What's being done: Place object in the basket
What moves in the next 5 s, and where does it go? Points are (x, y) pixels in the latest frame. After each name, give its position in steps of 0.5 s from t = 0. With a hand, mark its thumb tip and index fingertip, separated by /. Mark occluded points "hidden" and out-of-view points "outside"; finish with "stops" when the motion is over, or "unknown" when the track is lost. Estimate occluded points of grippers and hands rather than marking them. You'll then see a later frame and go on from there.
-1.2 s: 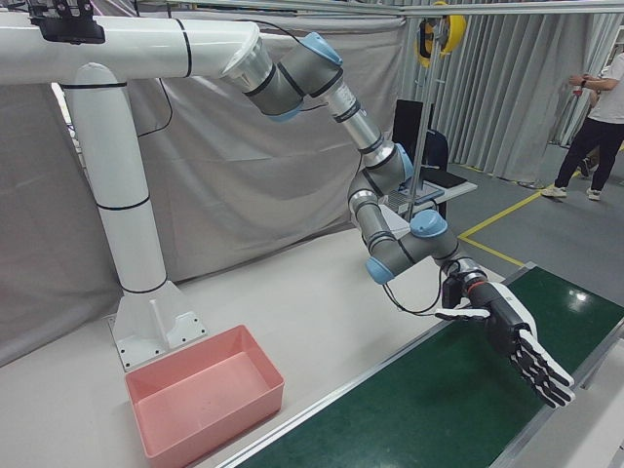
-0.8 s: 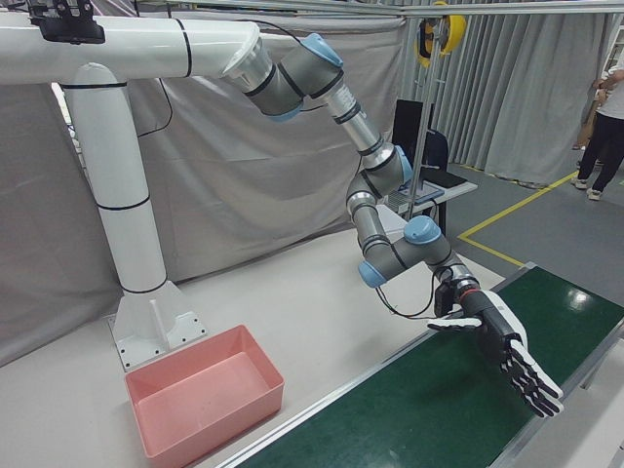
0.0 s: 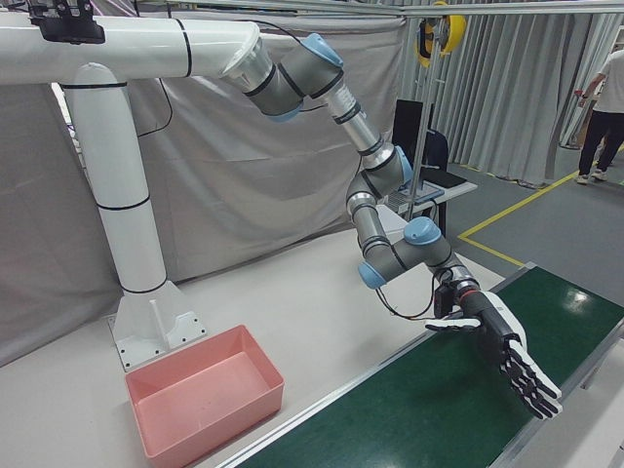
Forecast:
orange drink bottle with yellow cap: hidden hidden hidden hidden hidden hidden hidden hidden hidden (361, 452) (389, 428)
white five-fingered robot hand: (425, 325)/(560, 396) (426, 326)/(560, 397) (426, 327)/(561, 399) (425, 324)/(559, 396) (419, 327)/(553, 400) (409, 334)/(541, 411) (400, 342)/(529, 423) (396, 342)/(527, 423) (393, 341)/(525, 423) (390, 340)/(523, 423) (376, 348)/(504, 440)

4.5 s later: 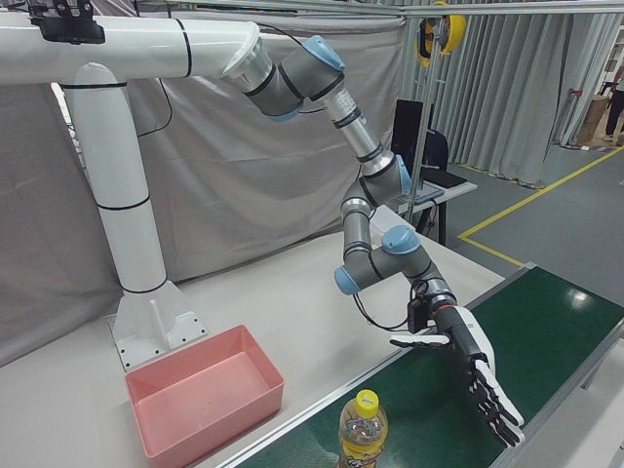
orange drink bottle with yellow cap: (361, 452) (389, 428) (412, 406) (421, 392) (394, 372) (332, 346) (270, 337) (209, 343) (188, 334) (181, 333) (185, 350)
white five-fingered robot hand: (390, 340)/(523, 423) (376, 348)/(504, 440) (370, 357)/(480, 443) (389, 370)/(440, 399) (367, 362)/(385, 363) (304, 332)/(314, 335) (246, 316)/(245, 327) (194, 311)/(176, 338) (171, 296)/(155, 328) (164, 277)/(143, 320) (163, 263)/(129, 330)

